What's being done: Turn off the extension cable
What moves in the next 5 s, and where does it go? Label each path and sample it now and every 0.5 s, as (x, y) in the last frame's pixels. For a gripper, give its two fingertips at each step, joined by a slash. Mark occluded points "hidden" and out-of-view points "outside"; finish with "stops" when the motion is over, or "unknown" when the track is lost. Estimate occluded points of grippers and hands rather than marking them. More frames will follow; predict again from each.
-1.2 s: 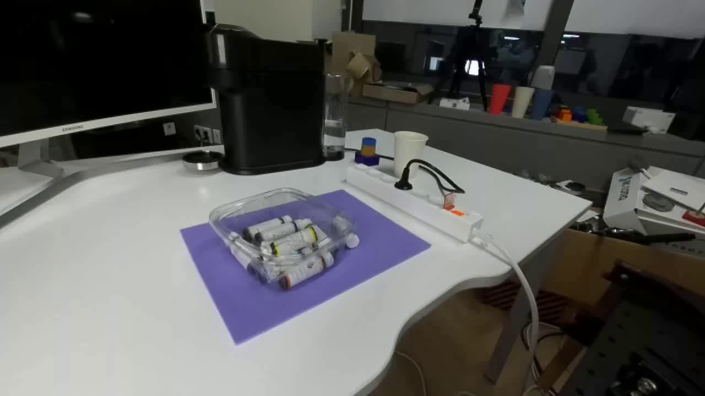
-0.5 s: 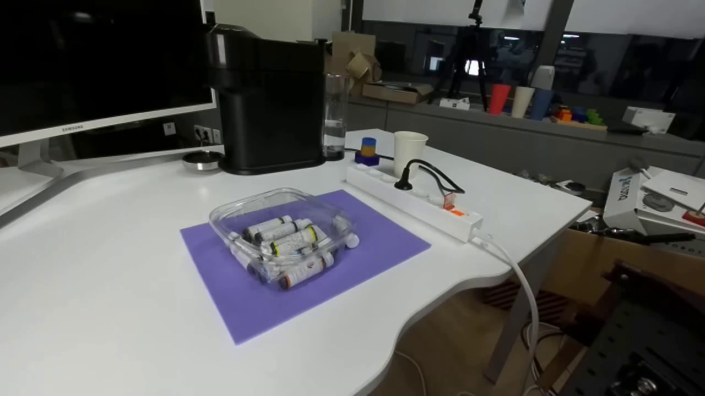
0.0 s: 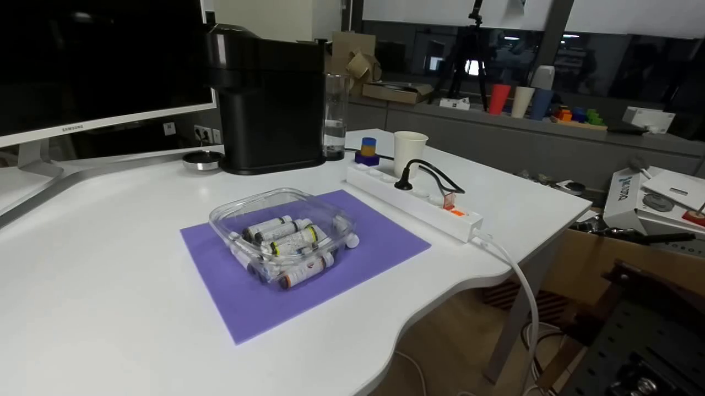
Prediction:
gripper: outside (505, 46)/(465, 51) (490, 111)/(462, 119) (485, 155)/(475, 160) (479, 173)/(479, 173) (472, 174)/(471, 175) (464, 192)/(464, 192) (465, 202)/(465, 203) (465, 204)/(465, 204) (457, 209)/(457, 209) (455, 209)/(455, 209)

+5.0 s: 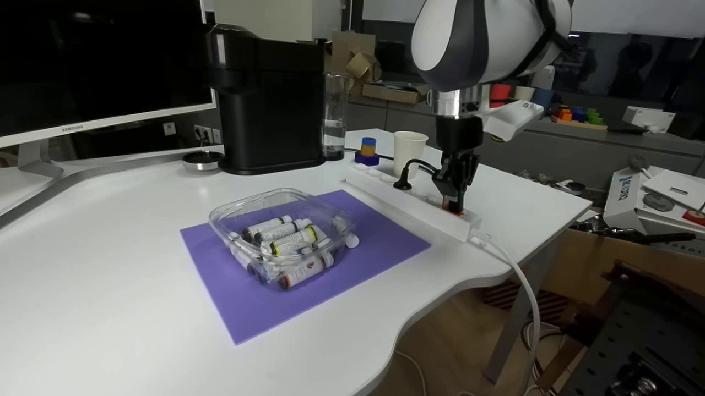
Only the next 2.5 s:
gripper: (455, 209)/(455, 209) (454, 209)/(453, 210) (452, 214)/(452, 214) (461, 209)/(459, 210) (472, 152)/(452, 165) (489, 114)/(447, 128)

